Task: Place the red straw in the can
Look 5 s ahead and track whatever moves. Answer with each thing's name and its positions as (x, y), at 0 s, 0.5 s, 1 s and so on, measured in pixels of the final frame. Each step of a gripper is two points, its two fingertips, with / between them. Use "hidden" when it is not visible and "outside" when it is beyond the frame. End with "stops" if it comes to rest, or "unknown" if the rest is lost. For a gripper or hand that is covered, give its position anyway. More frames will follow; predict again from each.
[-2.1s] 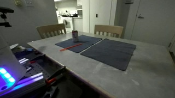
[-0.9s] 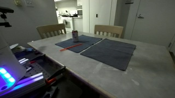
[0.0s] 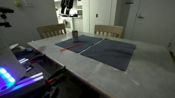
gripper: (68, 15)/(63, 14) (70, 17)/(65, 17) (70, 23)/(66, 22) (71, 32)/(68, 30) (72, 37)/(68, 35) (73, 36)/(68, 34) (78, 35)/(72, 34) (81, 39)/(75, 36) (81, 42)/(77, 39) stops

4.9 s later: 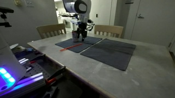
gripper: (83, 41)/(78, 38) (80, 43)/(76, 40) (81, 43)/(77, 41) (84, 45)/(80, 42) (84, 45)/(81, 42) (84, 45)/(80, 42) (83, 45)/(80, 42) (84, 46)/(81, 42) (77, 45)/(74, 42) (73, 46)/(71, 43) (75, 47)/(72, 45)

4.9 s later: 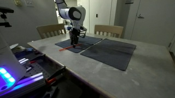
gripper: (74, 48)/(72, 45) (75, 47)/(72, 45) (75, 46)/(73, 43) (78, 43)/(75, 40) (79, 42)/(76, 39) (79, 42)/(76, 40) (79, 44)/(76, 41) (80, 45)/(77, 42) (81, 44)/(79, 42) stops

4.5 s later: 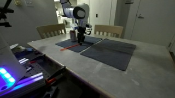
red straw: (72, 47) (71, 46) (71, 46) (71, 45) (70, 45) (70, 45) (70, 44) (71, 42) (71, 41) (73, 40) (74, 39)
gripper: (81, 45)/(79, 43) (81, 45)/(79, 43) (80, 44)/(80, 44) (80, 44)/(80, 44) (80, 44)/(80, 44) (80, 45)/(80, 44) (80, 43)/(80, 42) (81, 39)/(80, 39) (81, 38)/(81, 38) (82, 38)/(82, 38) (82, 34)/(82, 34)

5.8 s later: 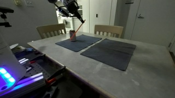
red straw: (78, 30) (82, 25) (83, 21) (85, 18) (86, 17) (86, 15) (85, 17) (83, 18) (81, 18) (80, 18) (79, 18)
gripper: (83, 23)/(83, 23) (86, 17)/(86, 17) (86, 12)/(86, 12) (87, 9)/(87, 10) (88, 9)/(88, 9) (89, 5)/(88, 6) (87, 9)/(87, 9) (85, 11)/(85, 11) (82, 11)/(82, 11) (81, 10)/(81, 10) (81, 10)/(81, 10)

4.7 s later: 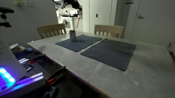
red straw: (80, 18) (78, 17) (72, 13) (73, 14) (73, 15) (74, 15) (75, 16) (75, 18) (75, 19) stops
gripper: (81, 10)/(81, 10) (80, 9)/(80, 10) (74, 5)/(74, 5) (74, 6)/(74, 6) (75, 6)/(74, 7) (75, 7)/(75, 7) (76, 8)/(76, 8) (77, 9)/(77, 9) (77, 12)/(77, 12) stops

